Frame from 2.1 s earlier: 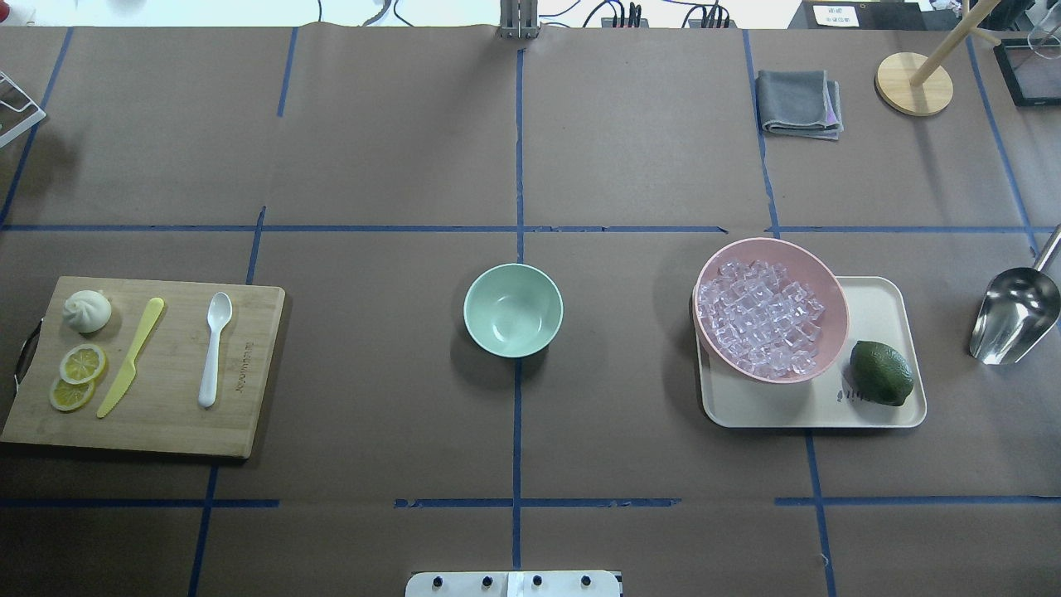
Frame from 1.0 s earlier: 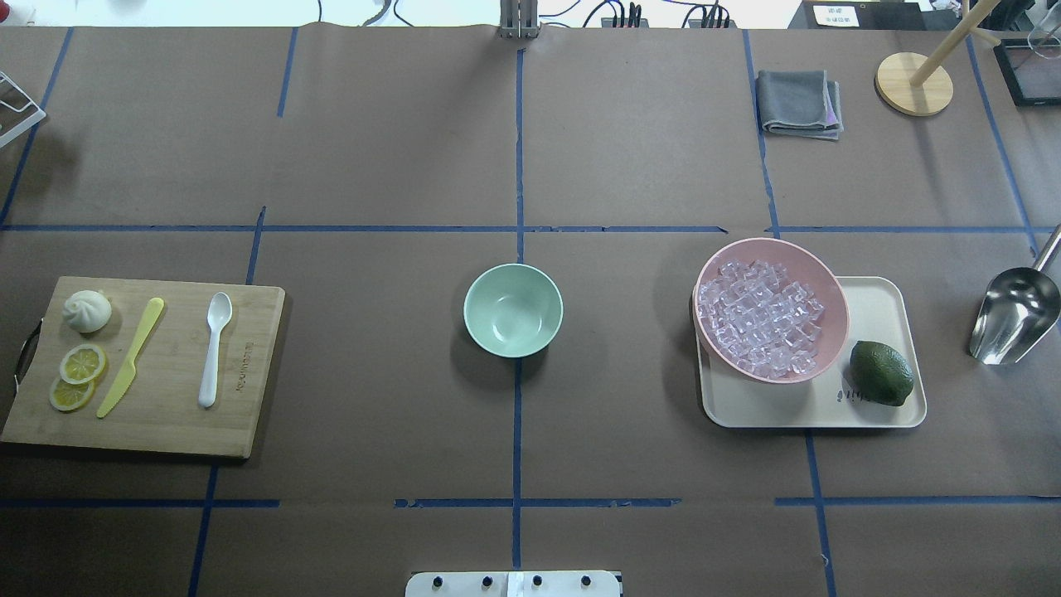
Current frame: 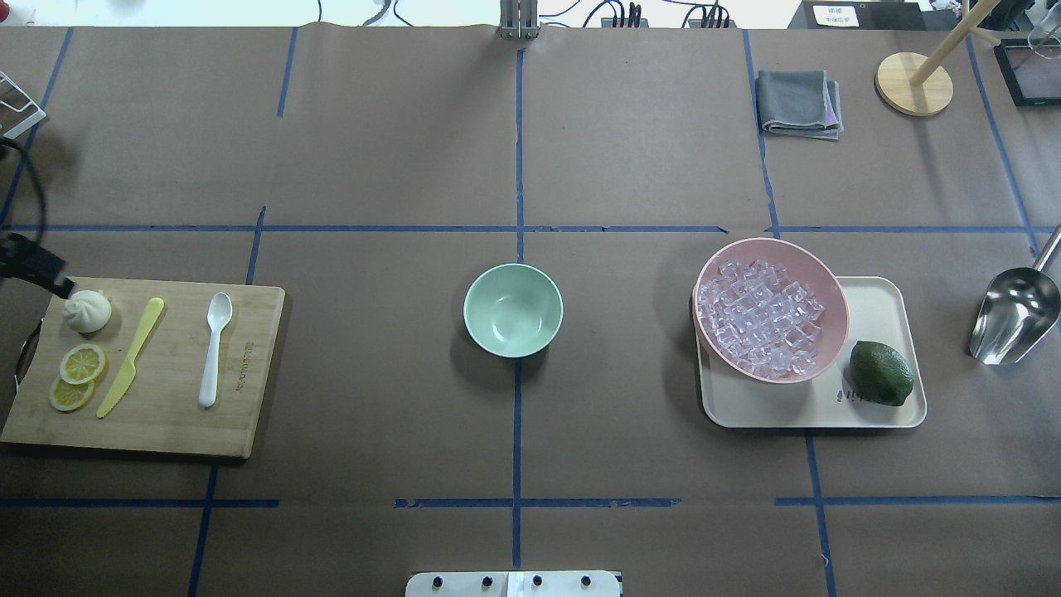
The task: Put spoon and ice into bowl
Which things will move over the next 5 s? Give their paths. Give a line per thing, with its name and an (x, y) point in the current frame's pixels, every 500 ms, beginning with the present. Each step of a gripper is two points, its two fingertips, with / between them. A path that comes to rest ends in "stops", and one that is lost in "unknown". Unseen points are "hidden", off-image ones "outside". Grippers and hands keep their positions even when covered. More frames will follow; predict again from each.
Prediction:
white plastic spoon: (214, 345) (214, 345) (214, 345) (214, 345) (214, 345) (214, 345) (227, 339) (274, 326) (377, 325) (492, 336) (515, 320)
robot's left gripper: outside/(65, 293) (149, 324)/(213, 334) (176, 333)/(239, 343) (175, 339)/(237, 348) (182, 340)/(237, 348) (196, 343)/(229, 348) (217, 342)/(226, 343) (263, 321)/(272, 321) (373, 327)/(382, 326) (487, 339)/(496, 338) (510, 317)/(519, 316)

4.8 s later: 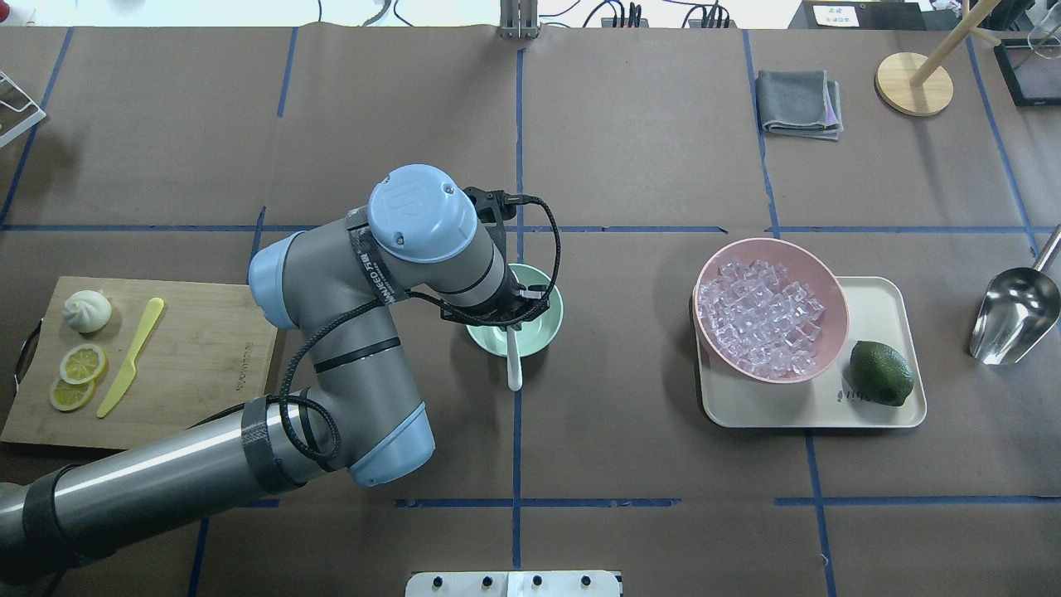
robot's left gripper: (506, 326)/(515, 326) (510, 314)/(521, 313) (496, 312)/(541, 308) (480, 307)/(527, 302) (403, 312)/(450, 307) (334, 334)/(381, 331) (314, 334)/(361, 330) stops
robot's right gripper: outside outside outside outside (926, 263)/(983, 263) (807, 264)/(869, 261) (744, 286)/(809, 277) (741, 304)/(805, 293) (744, 316)/(805, 303) (754, 316)/(801, 306) (766, 311)/(784, 307)

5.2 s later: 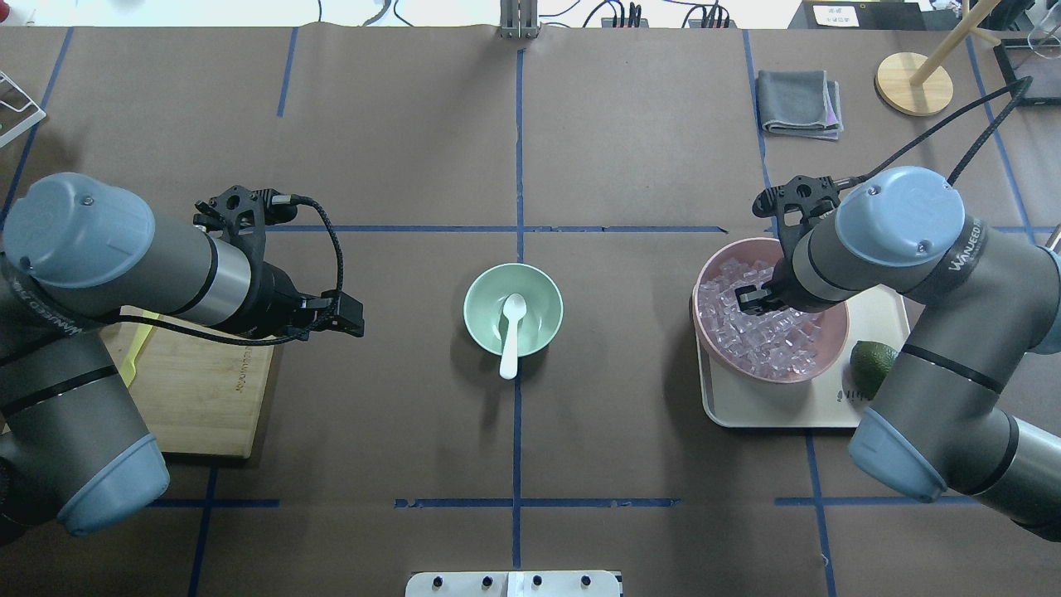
robot's left gripper: (310, 333)/(360, 329) (309, 333)/(360, 329) (308, 333)/(360, 329) (308, 333)/(360, 329) (308, 333)/(361, 328) (303, 335)/(356, 331) (237, 339)/(290, 339) (89, 320)/(142, 333) outside outside outside
robot's right gripper: (757, 307)/(776, 303) (653, 304)/(672, 304) (532, 300)/(551, 304) (501, 291)/(518, 297) (503, 289)/(521, 294) (490, 278)/(548, 295) (644, 241)/(707, 259) (887, 239)/(948, 242) outside outside outside

